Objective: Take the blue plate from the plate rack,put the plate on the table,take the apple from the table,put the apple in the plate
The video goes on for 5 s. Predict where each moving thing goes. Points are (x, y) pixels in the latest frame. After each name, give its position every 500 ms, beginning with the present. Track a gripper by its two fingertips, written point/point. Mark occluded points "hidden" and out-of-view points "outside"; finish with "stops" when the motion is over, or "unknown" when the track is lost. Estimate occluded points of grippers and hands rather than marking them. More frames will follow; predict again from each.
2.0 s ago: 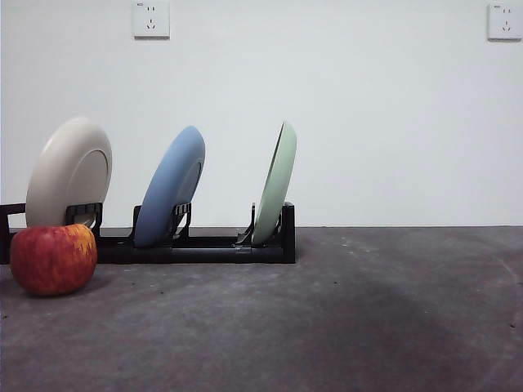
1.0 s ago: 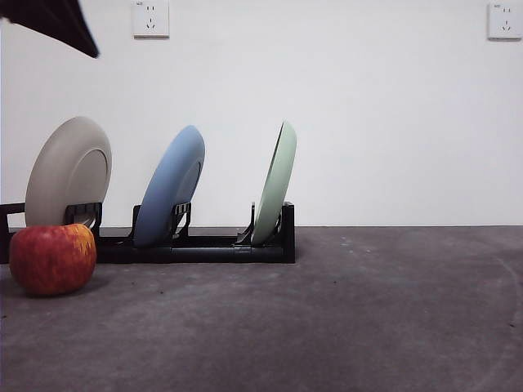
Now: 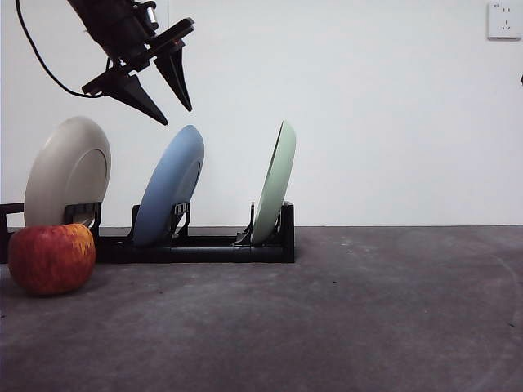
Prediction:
blue plate: (170, 186) (170, 186) (169, 186) (168, 183) (169, 153) (170, 81) (179, 8) (188, 9) (225, 65) (215, 193) (213, 277)
left gripper: (167, 124)/(190, 110) (177, 146)/(198, 136) (187, 150)/(202, 147) (188, 140)/(197, 140) (183, 104)/(192, 104) (177, 47)/(186, 47) outside outside outside (249, 256)/(251, 269) (257, 284)/(259, 298)

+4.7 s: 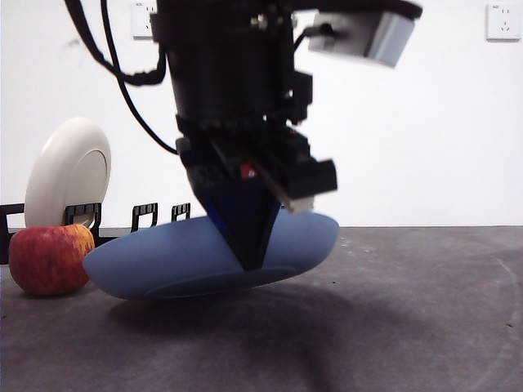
blue plate: (211, 254) (215, 297) (215, 305) (216, 310) stops
red apple: (53, 260) (53, 260) (53, 260) (53, 260) (53, 260) (53, 260) (53, 260) (51, 260) (47, 260) (61, 220) (99, 151)
left gripper: (249, 256)/(251, 269) (264, 309)/(266, 323) (228, 205)/(237, 209) (189, 90)/(205, 84) outside outside outside outside outside outside outside
right gripper: outside outside outside (515, 53)/(520, 56) (324, 32)/(330, 35) (98, 61)/(141, 76) (8, 132)/(101, 165) (0, 215)/(92, 230) (2, 262)/(89, 256) (19, 223)/(102, 216) (58, 155)/(143, 150)

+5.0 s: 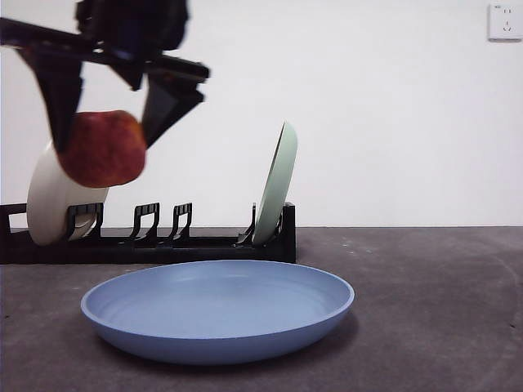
red apple: (101, 149) (166, 207) (228, 262) (228, 269) stops
right gripper: (60, 152)/(145, 148) (123, 211)/(211, 203) (185, 267)/(275, 256) (183, 279)/(275, 267) (180, 237)/(273, 232) (181, 167)/(272, 172) outside outside outside outside outside

